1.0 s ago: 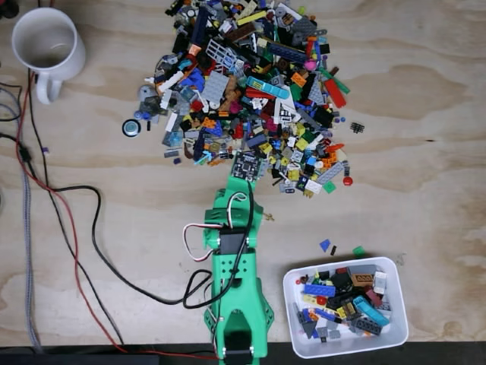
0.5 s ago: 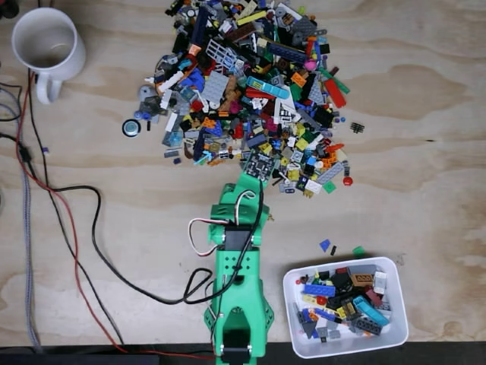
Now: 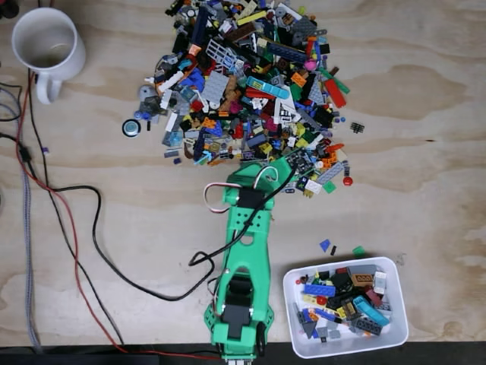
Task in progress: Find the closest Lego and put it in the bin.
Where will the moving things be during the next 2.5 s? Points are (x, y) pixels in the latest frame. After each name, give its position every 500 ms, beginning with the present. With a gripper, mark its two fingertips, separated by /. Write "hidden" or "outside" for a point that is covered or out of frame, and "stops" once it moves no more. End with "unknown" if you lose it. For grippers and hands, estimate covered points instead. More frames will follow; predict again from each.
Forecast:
gripper: (260, 187)/(257, 176) (280, 183)/(283, 175) (284, 183)/(286, 177) (283, 184)/(283, 184) (298, 188)/(298, 188) (357, 279)/(357, 279)

